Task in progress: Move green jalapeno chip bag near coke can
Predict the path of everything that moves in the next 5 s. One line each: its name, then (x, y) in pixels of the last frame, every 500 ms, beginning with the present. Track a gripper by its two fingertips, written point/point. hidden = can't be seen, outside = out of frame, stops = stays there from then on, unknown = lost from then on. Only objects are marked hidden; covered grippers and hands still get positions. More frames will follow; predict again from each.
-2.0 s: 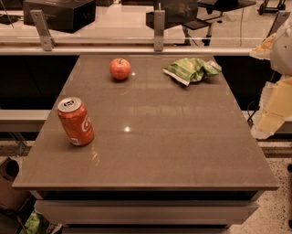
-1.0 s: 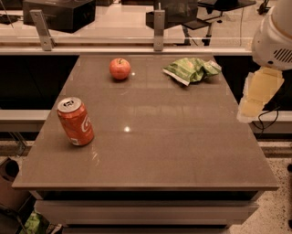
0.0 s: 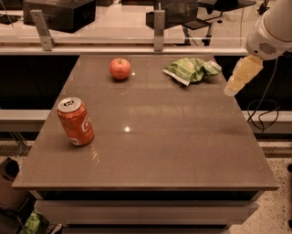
green jalapeno chip bag: (192, 71) (192, 71) (192, 71) (192, 71) (192, 71) (192, 71) (190, 70) (185, 68) (184, 67) stops
robot gripper: (229, 92)/(249, 44) (217, 86)/(238, 40) (205, 85)/(225, 44) (195, 85)/(214, 49) (191, 85)/(209, 51) (185, 87)/(203, 54) (181, 88)/(199, 57) (182, 83)/(194, 60) (184, 79)/(192, 62) (186, 77)/(191, 64) (188, 74)/(191, 66)

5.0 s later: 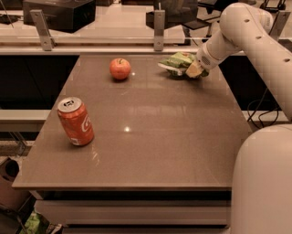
green jalapeno chip bag: (183, 65) (189, 59) (194, 54) (197, 52) (198, 57) (189, 70) (177, 82) (167, 92) (156, 102) (145, 117) (141, 122)
robot gripper: (188, 74)/(191, 66) (194, 69)/(196, 61) (200, 64)/(202, 55) (202, 62)/(204, 54) (202, 69)/(204, 59) (194, 81)/(196, 70) (183, 93)/(184, 83) (174, 102)/(174, 91) (163, 111)/(163, 100) (155, 123)/(153, 112) (152, 127)/(149, 116)

